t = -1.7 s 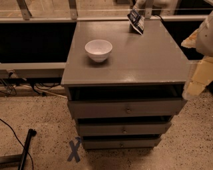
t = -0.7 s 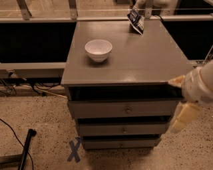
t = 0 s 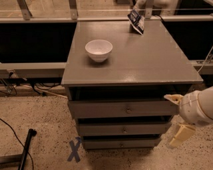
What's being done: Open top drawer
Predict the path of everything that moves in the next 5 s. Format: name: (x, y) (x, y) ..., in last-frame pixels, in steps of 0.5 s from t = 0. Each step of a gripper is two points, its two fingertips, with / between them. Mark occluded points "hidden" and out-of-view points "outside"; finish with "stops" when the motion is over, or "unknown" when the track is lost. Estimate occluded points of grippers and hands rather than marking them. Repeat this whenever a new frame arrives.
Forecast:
robot gripper: (164, 97)/(169, 147) (159, 103)/(164, 152) (154, 104)/(159, 150) (149, 99)/(153, 142) (147, 93)/(150, 132) (146, 90)/(148, 124) (146, 93)/(147, 119) (147, 96)/(146, 115) (148, 99)/(147, 112) (148, 99)/(147, 112) (148, 99)/(150, 120)

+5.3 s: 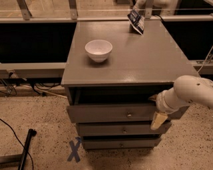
gray wooden drawer: (127, 106) (127, 106) (127, 106) (128, 107) (129, 111) (129, 111) (129, 111) (129, 109) (128, 107) stops
robot gripper: (149, 99)/(152, 129) (150, 93)/(152, 127) (149, 98)/(151, 124) (151, 102)/(153, 124) (154, 111)/(160, 134) (162, 120)/(171, 144) (164, 122)/(172, 145) (160, 110)/(167, 135) (158, 98)/(164, 126) (156, 99)/(162, 126) (154, 100)/(160, 126)

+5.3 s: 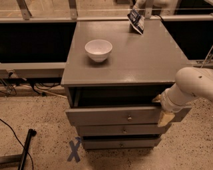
gray wooden drawer: (128, 107) (128, 108) (129, 111) (130, 115) (131, 117) stops
robot gripper: (152, 101)/(159, 126) (152, 104)/(159, 132) (154, 109)/(162, 138) (159, 119)/(167, 146) (163, 119)/(172, 147) (165, 112)/(175, 142) (163, 99)/(174, 127) (162, 104)/(166, 115) (159, 111)/(160, 114) (154, 118)/(155, 121) (150, 123)/(151, 125)

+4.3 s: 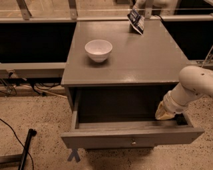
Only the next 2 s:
gray wooden drawer: (131, 118) (131, 118) (131, 119) (132, 121) (132, 124)
robot gripper: (156, 116)/(157, 119) (152, 121)/(153, 124) (152, 125)/(153, 127) (155, 128)/(156, 131) (157, 131)/(159, 134)

